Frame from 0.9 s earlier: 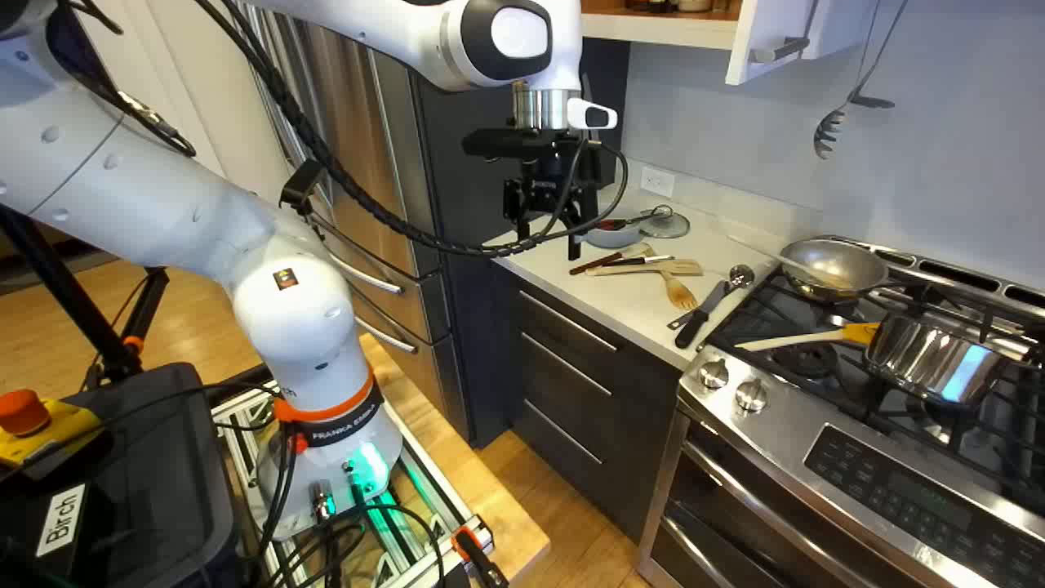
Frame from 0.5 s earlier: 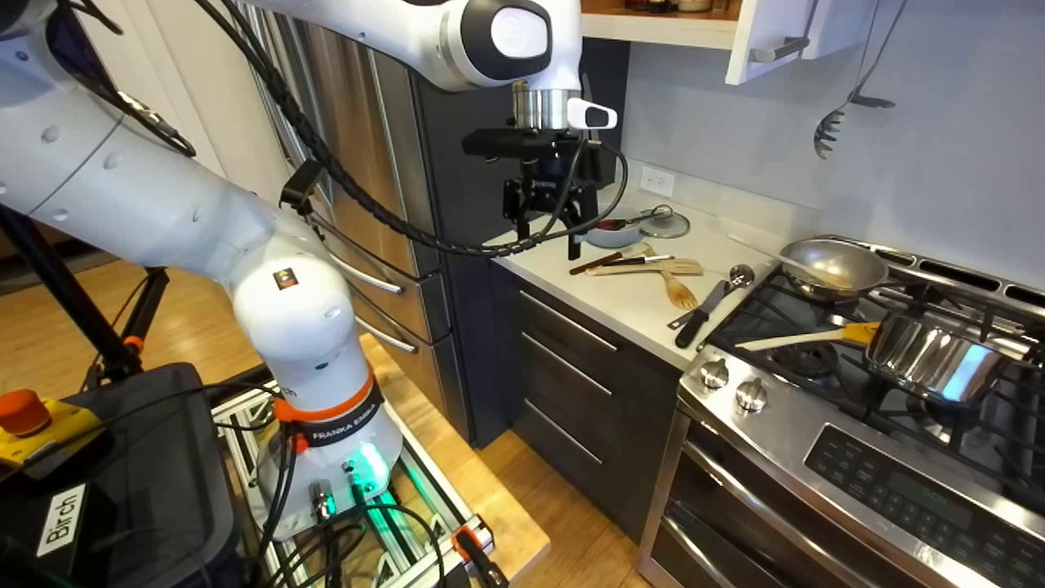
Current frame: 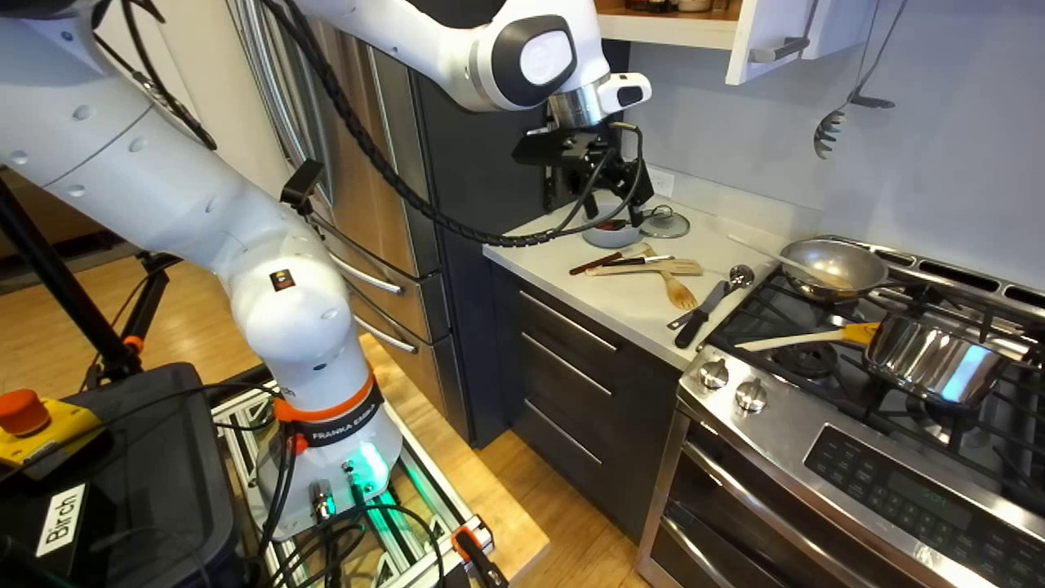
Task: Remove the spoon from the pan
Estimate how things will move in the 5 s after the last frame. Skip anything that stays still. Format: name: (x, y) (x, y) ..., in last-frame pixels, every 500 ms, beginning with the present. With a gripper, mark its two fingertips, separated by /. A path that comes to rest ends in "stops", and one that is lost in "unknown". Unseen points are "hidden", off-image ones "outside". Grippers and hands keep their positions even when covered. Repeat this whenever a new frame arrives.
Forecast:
gripper: (639, 224)/(597, 218) (676, 220)/(640, 209) (682, 215)/(647, 203) (723, 235)/(693, 220) (741, 245)/(712, 231) (745, 239)/(718, 226) (739, 235)/(717, 224) (732, 235)/(723, 231) (731, 231)/(720, 227) (736, 236)/(723, 231) (747, 242)/(733, 237)

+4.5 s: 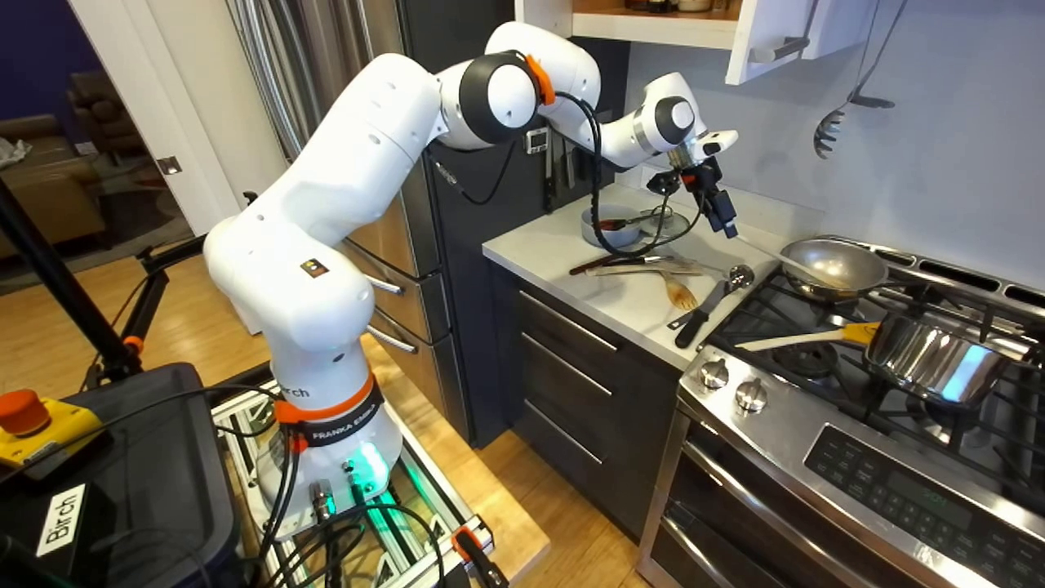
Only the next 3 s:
long wooden spoon: (795, 266) (797, 266) (798, 266) (799, 261) (780, 251) (742, 240) (704, 229)
gripper: (736, 235)/(722, 230) (747, 242)/(733, 237) (750, 245)/(744, 242) (752, 244)/(750, 243) (744, 209)/(741, 208) (684, 180)/(681, 179) (666, 212)/(662, 211)

